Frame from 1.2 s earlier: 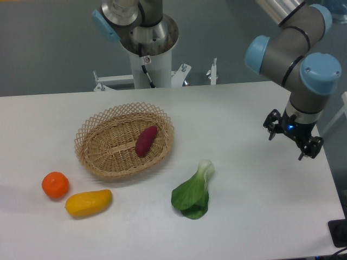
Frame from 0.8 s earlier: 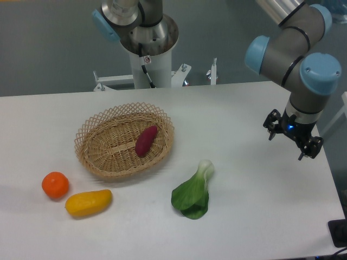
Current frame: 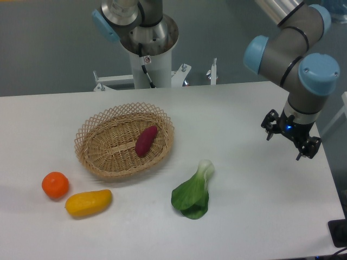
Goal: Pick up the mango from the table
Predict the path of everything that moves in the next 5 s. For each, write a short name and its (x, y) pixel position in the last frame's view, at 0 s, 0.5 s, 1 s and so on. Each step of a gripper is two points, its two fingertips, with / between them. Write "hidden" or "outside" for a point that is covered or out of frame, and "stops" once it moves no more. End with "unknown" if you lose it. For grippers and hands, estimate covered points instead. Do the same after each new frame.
yellow mango: (89, 203) (89, 203) (89, 203) (89, 203) (89, 203) (89, 203) (89, 203) (89, 203) (89, 203) (89, 204) (108, 203)
gripper: (298, 157)/(270, 139) (278, 167)/(250, 149) (251, 183)/(222, 166) (204, 200)/(175, 184) (155, 211)/(130, 191) (125, 214)/(104, 192) (107, 213)/(88, 190) (100, 211)/(83, 188) (99, 215)/(81, 193) (92, 210)/(84, 200) (101, 209)/(93, 201)

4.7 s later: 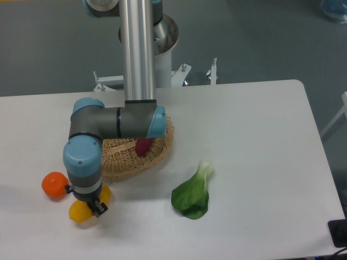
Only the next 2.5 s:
yellow mango: (89, 204) (117, 203) (155, 197) (193, 191) (228, 185) (249, 180)
gripper: (93, 209)/(86, 201) (120, 208)/(112, 200) (161, 211)/(151, 204) (208, 194)/(196, 188) (237, 186)/(224, 178) (257, 181)/(244, 174)

